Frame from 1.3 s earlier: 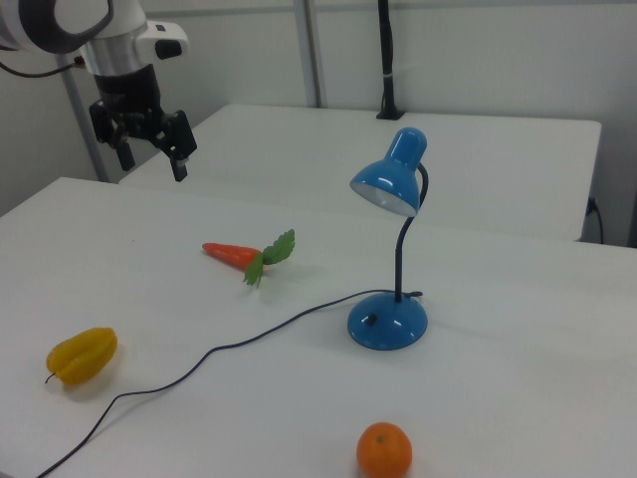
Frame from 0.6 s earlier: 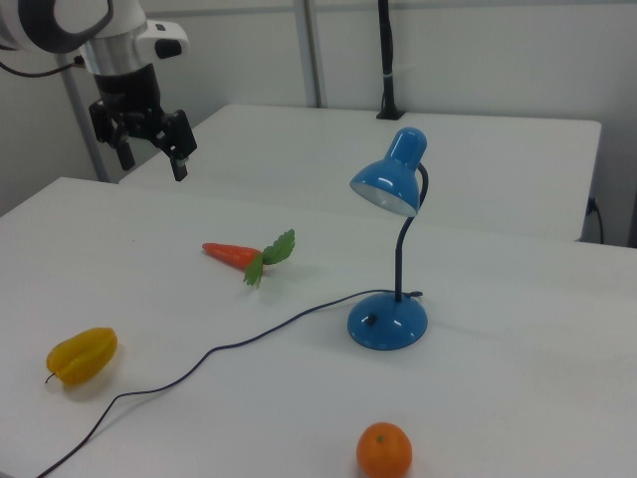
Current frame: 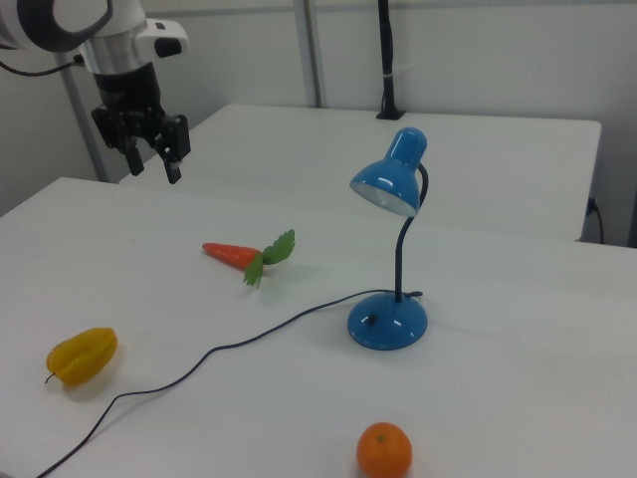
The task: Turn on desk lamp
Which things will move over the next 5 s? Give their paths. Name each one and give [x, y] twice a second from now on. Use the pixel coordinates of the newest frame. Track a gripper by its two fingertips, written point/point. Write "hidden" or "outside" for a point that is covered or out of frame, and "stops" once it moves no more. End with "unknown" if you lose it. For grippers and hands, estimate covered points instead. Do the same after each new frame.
gripper: [183, 183]/[150, 177] [168, 183]/[165, 183] [165, 184]/[164, 184] [217, 181]/[216, 181] [289, 213]/[288, 212] [333, 262]/[332, 262] [358, 295]/[358, 295] [376, 302]/[376, 302] [381, 311]/[381, 311] stops

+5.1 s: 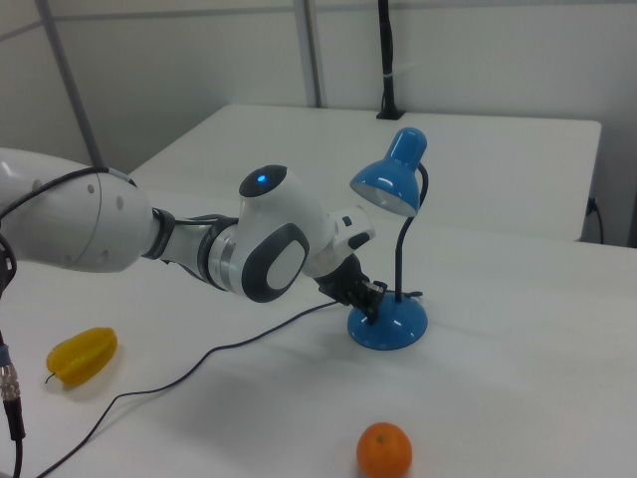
gripper: [382, 315]/[382, 314] [383, 315]/[383, 315] [387, 310]/[387, 310] [370, 303]/[370, 303] [324, 291]/[324, 290] [279, 236]/[278, 236] [264, 210]/[232, 199] [214, 183]/[176, 169] [170, 178]/[134, 164] [178, 182]/[135, 173] [181, 182]/[136, 175]

